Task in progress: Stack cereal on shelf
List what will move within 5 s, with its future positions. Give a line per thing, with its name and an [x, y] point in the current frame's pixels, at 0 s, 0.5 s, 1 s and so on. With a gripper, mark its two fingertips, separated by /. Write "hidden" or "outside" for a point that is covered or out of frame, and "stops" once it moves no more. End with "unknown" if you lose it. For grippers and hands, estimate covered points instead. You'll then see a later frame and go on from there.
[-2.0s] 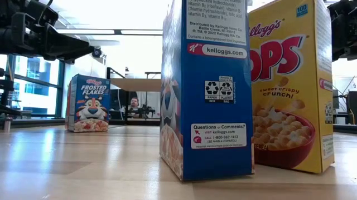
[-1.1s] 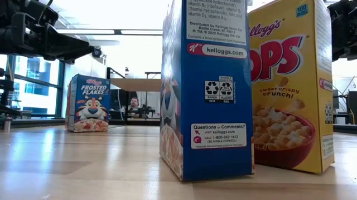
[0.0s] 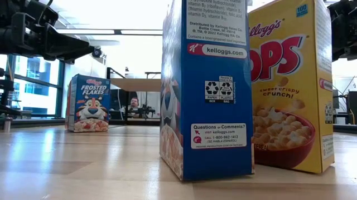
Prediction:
robot's left gripper: [95, 50]/[90, 46] [95, 50]/[91, 46] [97, 49]/[95, 45] [97, 44]/[94, 39] [97, 40]/[94, 33] [105, 31]/[104, 24] [110, 37]/[114, 30] [99, 48]/[104, 42] [94, 59]/[100, 54] [87, 70]/[96, 67] [87, 72]/[96, 70]

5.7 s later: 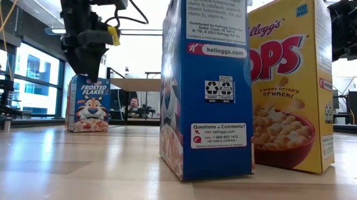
blue Frosted Flakes cereal box: [89, 103] [89, 103] [89, 103] [89, 102] [106, 74] [128, 39] [131, 45] [132, 53] [134, 58] [134, 66] [136, 67]
robot's left gripper: [85, 82]/[95, 84] [86, 86]/[93, 88] [87, 86]/[91, 88] [86, 86]/[89, 87] [104, 54]/[105, 50] [124, 26]/[122, 28] [128, 33]/[127, 36] [133, 39]/[132, 41] [133, 49]/[132, 50] [133, 57]/[131, 57] [134, 59]/[132, 59]

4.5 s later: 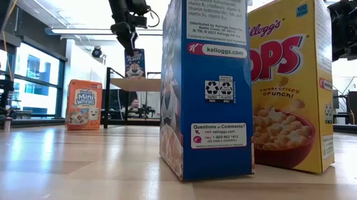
robot's left gripper: [133, 57]/[131, 57] [134, 59]/[132, 59] [134, 59]/[132, 59] [133, 54]/[131, 55] [126, 39]/[127, 40] [122, 20]/[123, 9] [123, 12]/outside [130, 27]/[131, 13] [134, 24]/[135, 8] [141, 13]/outside [142, 10]/outside
robot's right gripper: [289, 49]/[276, 59] [289, 49]/[276, 59] [289, 49]/[276, 59] [289, 49]/[276, 59] [289, 49]/[276, 59] [289, 49]/[276, 59] [289, 49]/[276, 59] [289, 49]/[276, 59] [289, 48]/[276, 60] [289, 49]/[276, 59] [285, 36]/[275, 52]

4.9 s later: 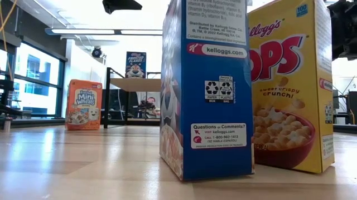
robot's left gripper: [142, 8]/outside [139, 27]/[138, 12] [139, 21]/[137, 6] [139, 21]/[138, 6] [139, 21]/[138, 6] [139, 22]/[138, 6] [139, 22]/[138, 5] [139, 22]/[138, 5] [138, 22]/[138, 6] [138, 23]/[139, 8] [137, 24]/[140, 12]
robot's right gripper: [287, 45]/[276, 58] outside/[278, 20] outside/[261, 16] [243, 16]/[248, 35] [240, 53]/[250, 64] [239, 74]/[251, 82] [241, 91]/[253, 96] [245, 94]/[252, 97] [230, 58]/[234, 63] [219, 27]/[220, 31] [217, 24]/[217, 27]

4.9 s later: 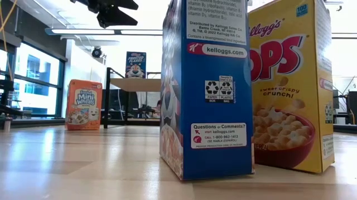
robot's left gripper: [138, 24]/[139, 9] [138, 27]/[142, 18] stops
robot's right gripper: [217, 23]/[216, 26] [220, 31]/[220, 32] [216, 41]/[216, 41] [219, 54]/[218, 55] [220, 57]/[219, 59] [221, 61]/[219, 63] [220, 63]/[219, 65] [220, 64]/[218, 66] [220, 57]/[219, 59] [220, 47]/[220, 50] [220, 35]/[218, 40]

